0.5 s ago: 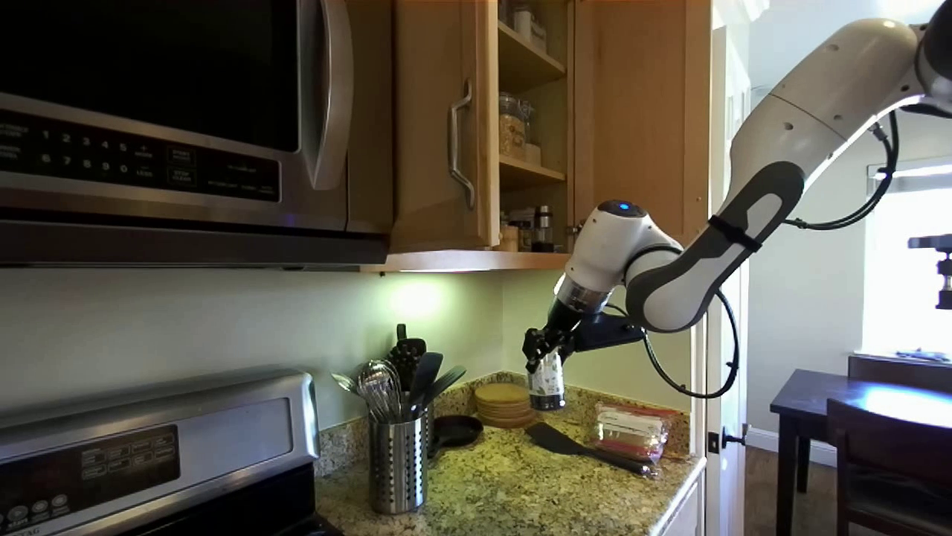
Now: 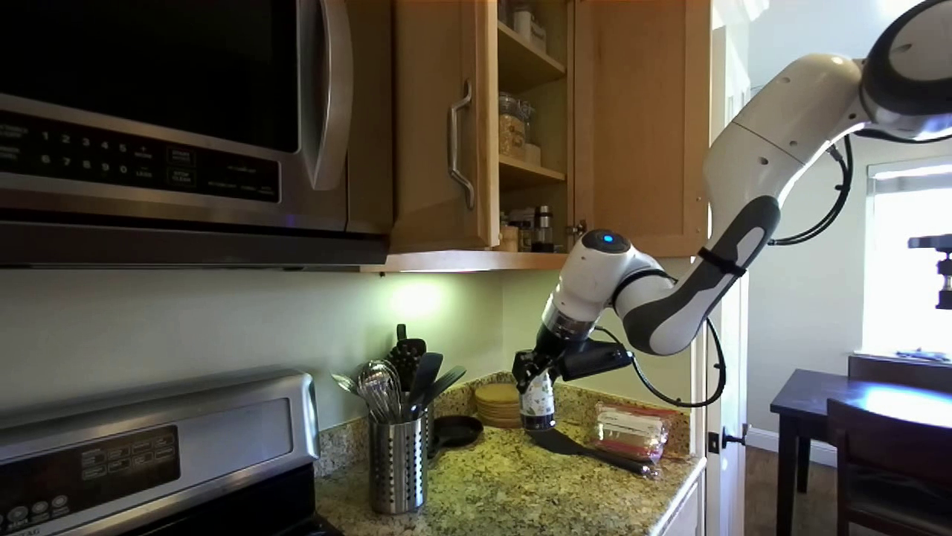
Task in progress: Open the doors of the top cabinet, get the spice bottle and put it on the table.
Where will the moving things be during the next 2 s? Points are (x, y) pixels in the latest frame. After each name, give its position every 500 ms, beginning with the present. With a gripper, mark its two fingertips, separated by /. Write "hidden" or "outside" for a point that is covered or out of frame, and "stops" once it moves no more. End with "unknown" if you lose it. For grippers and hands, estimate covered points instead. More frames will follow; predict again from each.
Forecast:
spice bottle with white label: (535, 396) (523, 423) (521, 458) (521, 471) (521, 471)
gripper: (546, 383)/(522, 389) (535, 411)/(510, 416) (530, 442)/(504, 448) (534, 461)/(504, 467) (545, 421)/(506, 428)

